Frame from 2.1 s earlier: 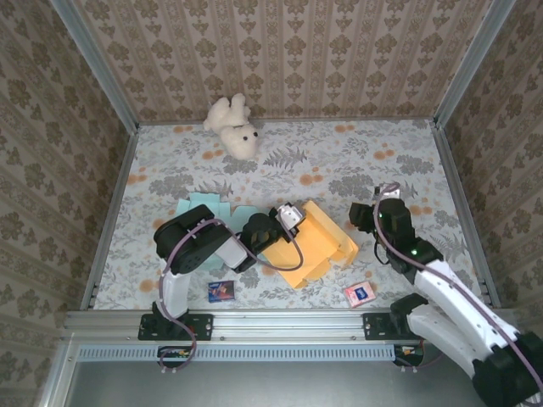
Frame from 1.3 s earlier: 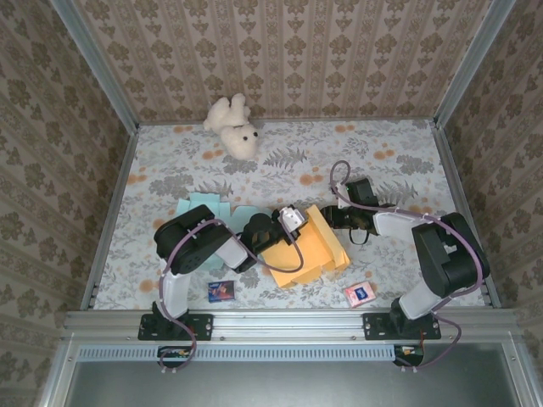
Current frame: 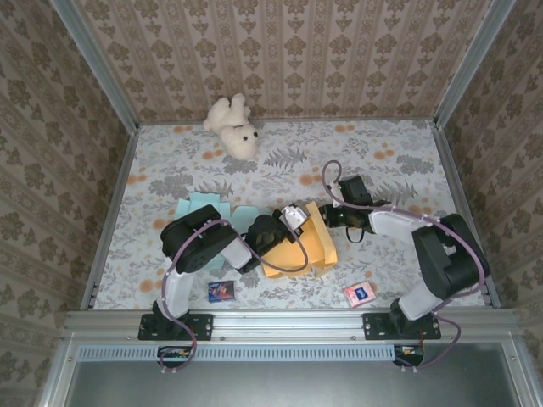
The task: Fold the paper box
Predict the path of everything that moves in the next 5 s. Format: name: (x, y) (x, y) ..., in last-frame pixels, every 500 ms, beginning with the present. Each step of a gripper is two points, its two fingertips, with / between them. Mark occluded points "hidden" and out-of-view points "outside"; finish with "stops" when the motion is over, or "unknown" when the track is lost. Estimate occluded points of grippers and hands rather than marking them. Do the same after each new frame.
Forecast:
orange paper box: (299, 244) (305, 235) (307, 237) (307, 236) (307, 234) (306, 231) (305, 226) stops
robot's left gripper: (306, 209)/(306, 210) (293, 201)/(294, 201) (298, 202)/(299, 203) (298, 202)/(299, 203) (298, 202)/(299, 202) (282, 200)/(283, 200) (277, 200)/(278, 200) stops
robot's right gripper: (317, 217)/(326, 216) (335, 197)/(348, 196) (312, 198)/(324, 195) (305, 198)/(316, 194) (309, 197)/(321, 194) (336, 201)/(351, 201) (319, 207)/(334, 208) (319, 197)/(334, 198) (316, 196)/(332, 197) (313, 202)/(328, 204) (329, 210)/(346, 212)

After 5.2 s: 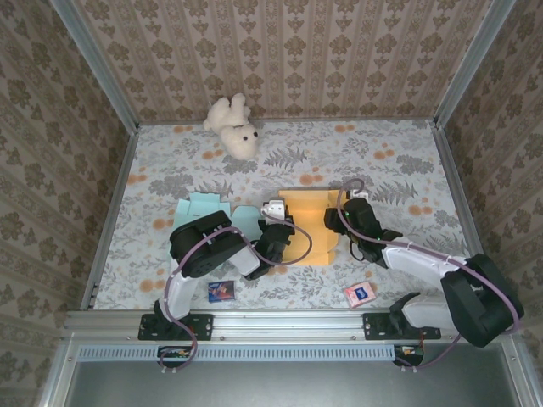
orange paper box: (308, 226) (308, 226) (309, 226) (309, 226) (306, 227) (301, 228) (294, 228) (288, 229) stops
robot's left gripper: (279, 203)/(280, 203) (280, 203)/(281, 203) (279, 204)/(281, 204) (278, 205)/(279, 204) (278, 204)/(279, 204) (275, 204)/(276, 204) (262, 202)/(263, 202) (265, 202)/(266, 202) stops
robot's right gripper: (330, 212)/(347, 214) (316, 210)/(331, 211) (325, 212)/(341, 213) (326, 210)/(343, 212) (309, 216)/(324, 216) (314, 212)/(330, 211) (339, 215)/(357, 213) (327, 216)/(341, 211) (321, 220)/(333, 215) (318, 220)/(328, 216) (307, 224)/(315, 220)

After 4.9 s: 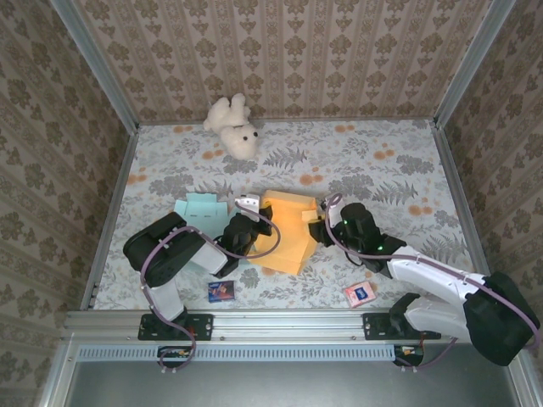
orange paper box: (285, 231) (289, 230) (294, 229) (298, 227) (300, 227) (303, 227) (299, 227) (298, 226) (297, 225) stops
robot's left gripper: (267, 203)/(268, 204) (265, 203)/(266, 203) (268, 206)/(270, 206) (272, 208)/(273, 208) (274, 209)/(275, 209) (268, 212)/(269, 212) (261, 212)/(262, 212) (258, 213)/(259, 213) (262, 211)/(263, 211) (255, 207)/(256, 206) (262, 207)/(263, 207)
robot's right gripper: (310, 223)/(319, 218) (304, 220)/(311, 217) (309, 215)/(318, 212) (319, 208)/(324, 206) (331, 202)/(334, 201) (322, 205)/(330, 203) (316, 208)/(329, 205) (311, 207)/(321, 204) (319, 202)/(325, 201) (319, 203)/(334, 201) (325, 207)/(340, 204)

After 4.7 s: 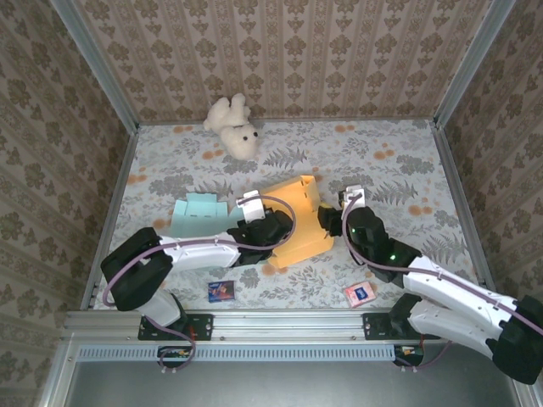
orange paper box: (293, 221) (295, 229) (297, 236) (299, 243) (309, 245) (307, 244) (307, 243) (305, 242) (302, 241) (295, 235) (297, 236)
robot's left gripper: (256, 207)/(257, 207) (261, 205)/(262, 205) (261, 206)/(262, 206) (280, 212)/(281, 213) (294, 213)/(295, 213) (293, 211)/(294, 212) (290, 211)/(291, 212) (289, 211)/(290, 212) (283, 210)/(284, 210) (272, 207)/(273, 208) (275, 208)/(277, 208)
robot's right gripper: (323, 204)/(339, 201) (325, 212)/(338, 209) (314, 218)/(325, 213) (328, 210)/(341, 208) (333, 216)/(347, 215) (331, 213)/(345, 212) (330, 212)/(342, 211) (323, 217)/(335, 215) (335, 218)/(350, 216) (336, 232)/(349, 230) (321, 232)/(330, 228)

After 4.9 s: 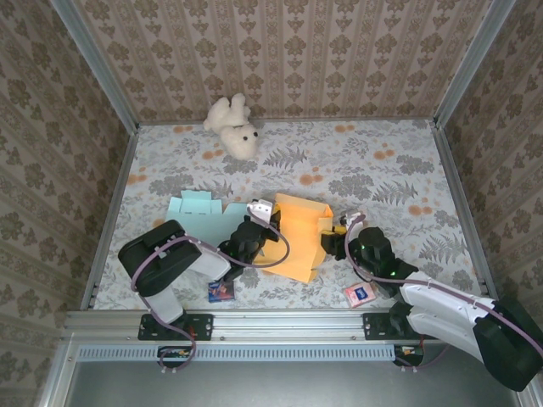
orange paper box: (296, 237) (298, 234) (301, 231) (302, 228) (297, 227) (292, 226) (290, 223) (290, 227) (289, 228) (290, 225) (288, 224)
robot's left gripper: (275, 206)/(276, 207) (276, 206)/(277, 207) (273, 207)/(274, 207) (270, 204)/(271, 204) (257, 210)/(259, 210) (254, 210)/(255, 210) (253, 210)/(254, 209) (252, 211)/(254, 211) (250, 212)/(252, 212) (251, 212)/(252, 212) (256, 210)/(257, 210)
robot's right gripper: (322, 232)/(332, 228) (319, 223)/(327, 220) (321, 215)/(327, 213) (326, 202)/(330, 201) (310, 210)/(317, 207) (304, 210)/(311, 207) (305, 203)/(307, 203) (304, 208)/(312, 206) (298, 206)/(310, 203) (301, 197)/(310, 194) (308, 194)/(309, 194)

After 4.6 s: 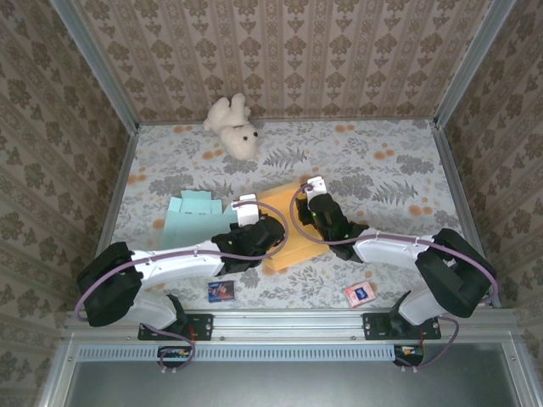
orange paper box: (290, 224) (287, 223) (284, 223) (288, 223) (297, 224) (304, 227) (307, 228) (308, 227) (310, 228) (312, 229) (314, 230)
robot's left gripper: (252, 211)/(253, 211) (256, 210)/(257, 210) (247, 204)/(248, 204) (271, 189)/(272, 189) (294, 200)/(294, 201) (304, 209)/(304, 210) (307, 196)/(308, 207) (287, 157)/(303, 167) (261, 201)/(282, 194) (274, 214)/(290, 206) (282, 214)/(287, 211)
robot's right gripper: (302, 196)/(310, 193) (306, 196)/(312, 195) (314, 199)/(330, 195) (350, 207)/(371, 205) (365, 211)/(386, 210) (366, 211)/(387, 210) (368, 210)/(390, 210) (369, 210)/(390, 210) (348, 217)/(372, 211) (336, 223)/(358, 212) (336, 223)/(358, 213)

